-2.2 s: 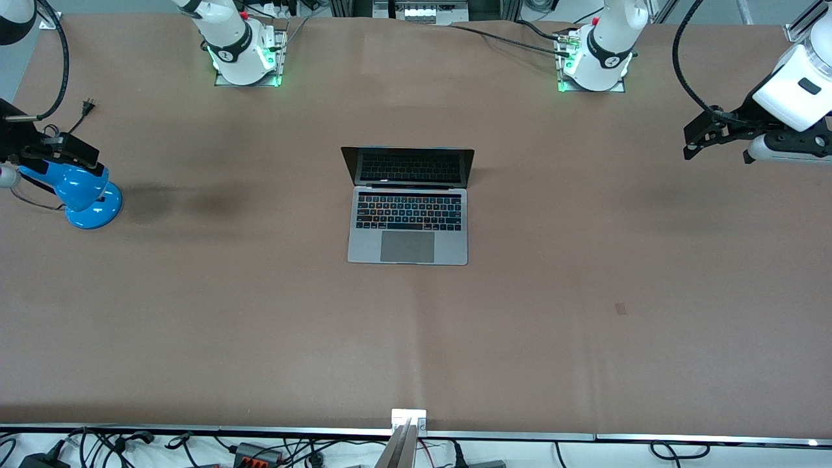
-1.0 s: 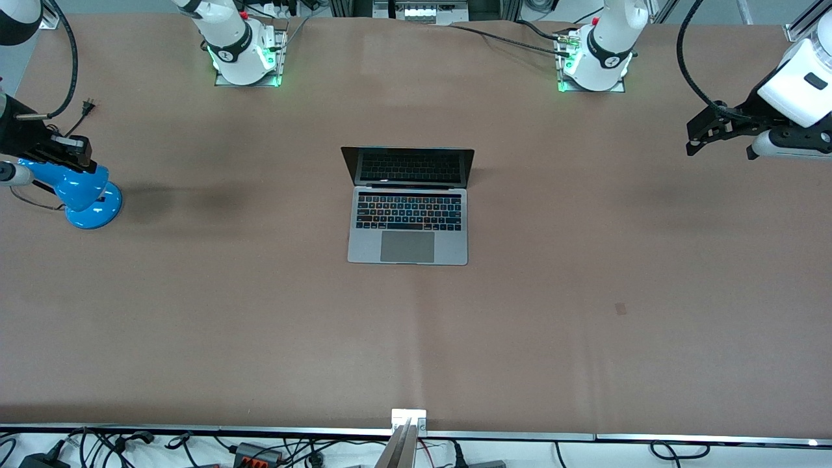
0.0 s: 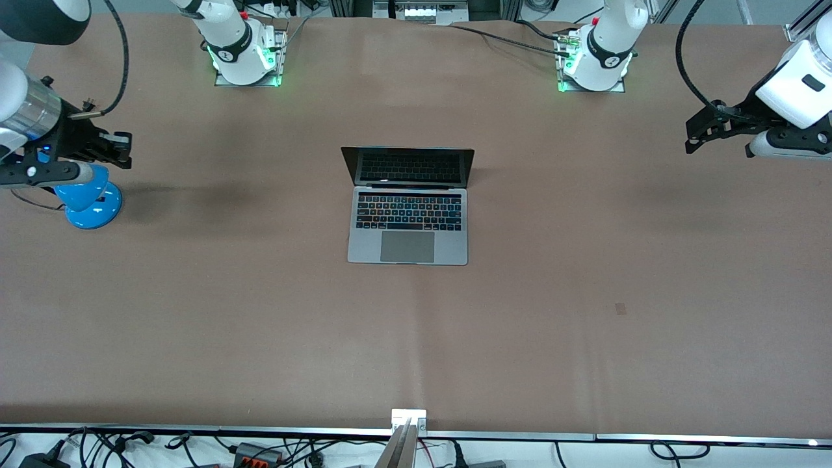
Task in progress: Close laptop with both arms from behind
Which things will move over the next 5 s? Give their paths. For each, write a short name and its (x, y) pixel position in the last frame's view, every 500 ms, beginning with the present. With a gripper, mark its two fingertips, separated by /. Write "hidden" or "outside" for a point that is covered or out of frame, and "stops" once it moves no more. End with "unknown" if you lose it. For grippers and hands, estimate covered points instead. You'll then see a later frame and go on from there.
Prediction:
robot's left gripper: (688, 149)/(744, 153) (675, 154)/(727, 157) (670, 167)/(715, 170) (677, 164)/(685, 164) (628, 144)/(629, 144) (582, 114)/(583, 114) (518, 76)/(519, 76) (485, 86)/(485, 87) (477, 100)/(477, 101) (462, 129)/(462, 129) (444, 160)/(444, 160)
robot's right gripper: (129, 165)/(129, 165) (156, 166)/(157, 166) (173, 166)/(174, 166) (181, 164)/(181, 164) (196, 157)/(196, 157) (275, 142)/(275, 142) (327, 128)/(327, 128) (363, 137)/(363, 137) (360, 144)/(361, 144) (360, 148)/(360, 148) (358, 155)/(358, 155)

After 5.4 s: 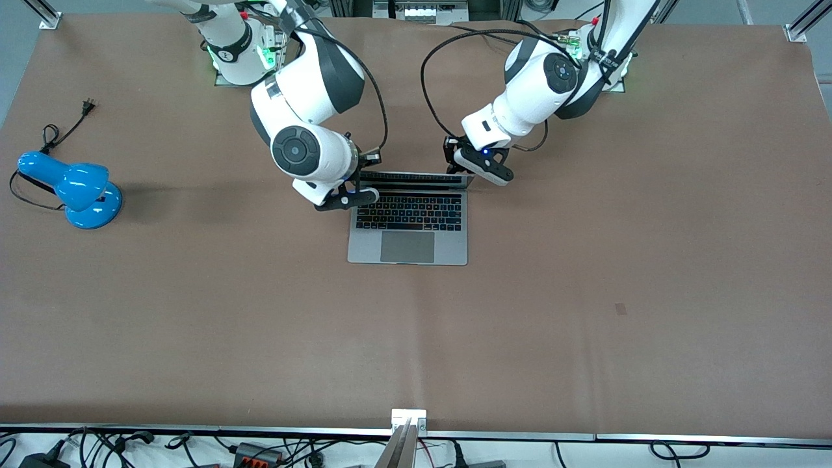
robot's left gripper: (447, 173)/(448, 173) (446, 197)/(447, 197) (445, 220)/(445, 221) (443, 237)/(443, 237) (445, 240)/(445, 240) (447, 243)/(448, 244) (462, 249)/(462, 250) (517, 238)/(517, 238) (588, 224)/(590, 225) (637, 206)/(658, 215) (652, 189)/(702, 205)
robot's right gripper: (361, 164)/(361, 164) (361, 180)/(361, 180) (364, 205)/(365, 205) (366, 224)/(367, 224) (368, 233)/(368, 233) (368, 233)/(368, 233) (364, 239)/(364, 239) (335, 250)/(335, 250) (302, 250)/(311, 251) (234, 254)/(273, 258) (163, 243)/(207, 249)

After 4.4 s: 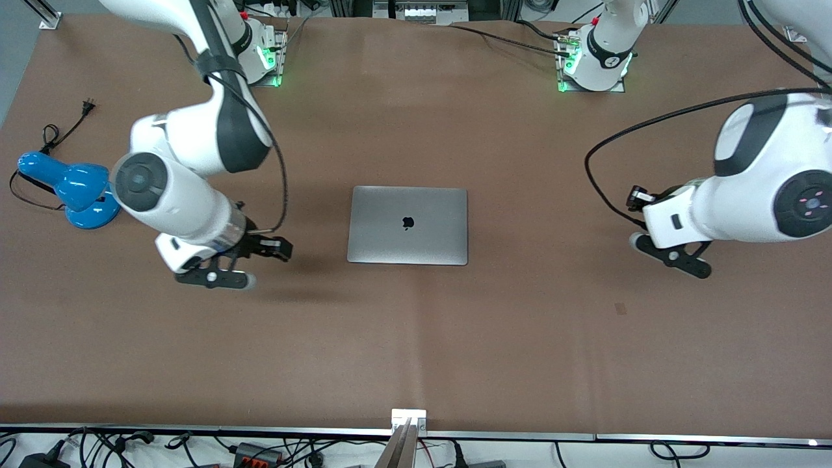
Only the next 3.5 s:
robot's left gripper: (632, 207)/(648, 214) (651, 192)/(700, 209) (661, 187)/(715, 197) (698, 210)/(750, 207) (704, 177)/(760, 177) (701, 173)/(755, 173) stops
robot's right gripper: (249, 255)/(283, 258) (172, 244)/(216, 250) (120, 242)/(164, 250) (43, 240)/(90, 245) (45, 216)/(95, 219) (55, 178)/(103, 180) stops

